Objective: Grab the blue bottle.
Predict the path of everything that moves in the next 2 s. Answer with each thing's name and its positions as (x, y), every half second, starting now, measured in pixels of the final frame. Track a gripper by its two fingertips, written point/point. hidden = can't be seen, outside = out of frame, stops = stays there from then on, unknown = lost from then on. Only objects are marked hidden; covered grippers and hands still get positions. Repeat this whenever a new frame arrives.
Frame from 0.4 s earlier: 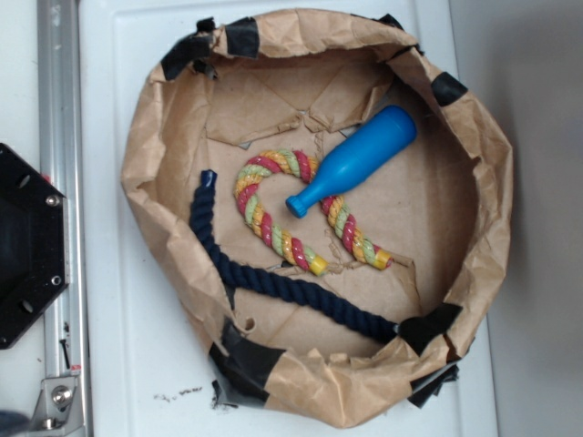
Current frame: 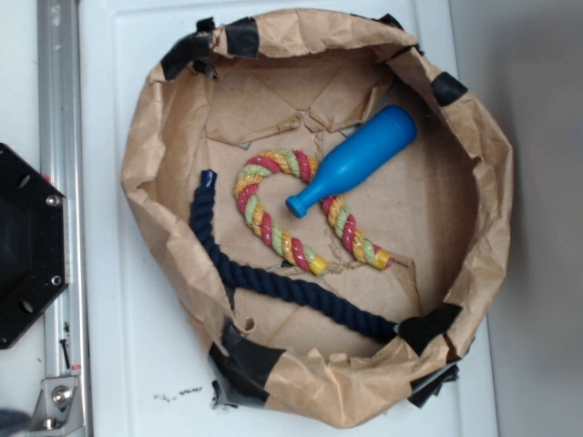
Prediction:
black robot gripper: outside (266, 249)/(231, 173) (348, 218)/(315, 157) (366, 199)/(333, 140) (377, 187)/(344, 130)

